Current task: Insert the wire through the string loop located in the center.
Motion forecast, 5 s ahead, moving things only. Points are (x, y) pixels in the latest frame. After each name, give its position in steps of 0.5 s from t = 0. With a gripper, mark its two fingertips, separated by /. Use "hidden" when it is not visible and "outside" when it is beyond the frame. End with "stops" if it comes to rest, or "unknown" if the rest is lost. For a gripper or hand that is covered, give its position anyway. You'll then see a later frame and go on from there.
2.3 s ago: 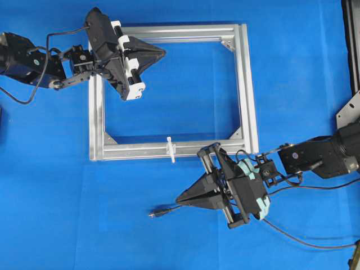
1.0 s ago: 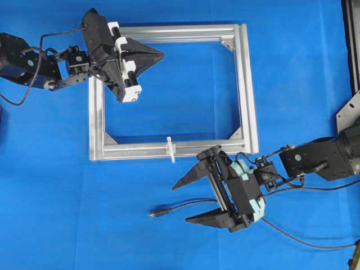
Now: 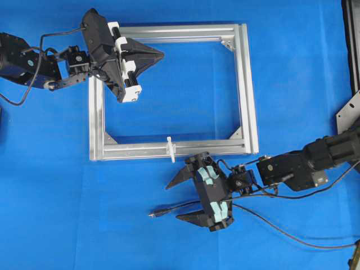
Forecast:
black wire with plug: (258, 220) (258, 218) (258, 216) (257, 214) (257, 213) (257, 211) (257, 211) (257, 211) (257, 211) (265, 207) (276, 202)
robot's right gripper: (177, 221)/(168, 189) (178, 220)/(170, 188) (176, 211)/(173, 200) (176, 205)/(176, 204) (175, 205)/(175, 204) (177, 205)/(177, 204) (177, 205)/(177, 204) (178, 205)/(177, 205) (177, 205)/(177, 204) (186, 202)/(186, 201) (210, 194)/(210, 193)

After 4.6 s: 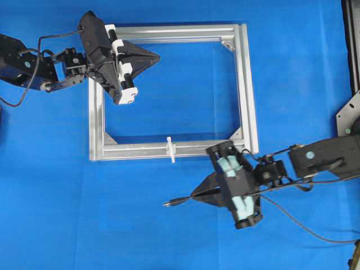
black wire with plug: (268, 206) (277, 199) (276, 185) (274, 172) (274, 172) (274, 172) (274, 172) (274, 171) (270, 171) (259, 173) (253, 175)
robot's right gripper: (193, 200)/(193, 199) (210, 194)/(210, 193) (206, 170)/(206, 170) (204, 150)/(204, 149) (205, 150)/(205, 149) (205, 150)/(205, 149) (205, 150)/(205, 149) (205, 150)/(205, 149) (200, 151)/(200, 150) (180, 153)/(180, 153) (168, 155)/(168, 154)

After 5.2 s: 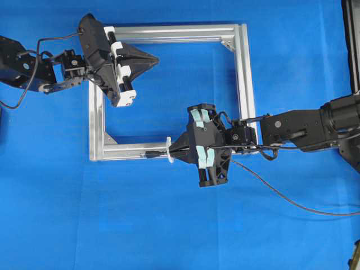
robot's left gripper: (157, 60)/(157, 63) (153, 96)/(153, 99) (149, 148)/(149, 151) (147, 154)/(147, 156) (150, 139)/(145, 178) (151, 140)/(146, 178) (153, 143)/(149, 180) (154, 143)/(150, 180) (154, 143)/(150, 180) (154, 146)/(151, 178) (155, 156)/(154, 162)

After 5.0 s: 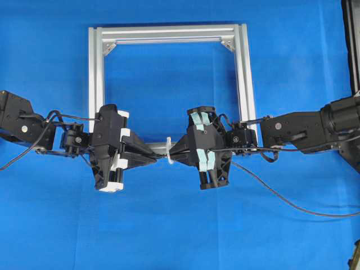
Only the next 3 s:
black wire with plug: (251, 178) (251, 178) (244, 181) (236, 183) (220, 184) (205, 179) (199, 175)
robot's left gripper: (155, 156)/(154, 162) (155, 156)/(154, 162) (156, 157)/(155, 162) (142, 154)/(141, 160) (96, 145)/(95, 150) (63, 138)/(62, 144) (52, 138)/(51, 144)
robot's right gripper: (169, 157)/(168, 156) (169, 157)/(169, 156) (170, 173)/(168, 136) (175, 173)/(173, 138) (181, 172)/(179, 137) stops

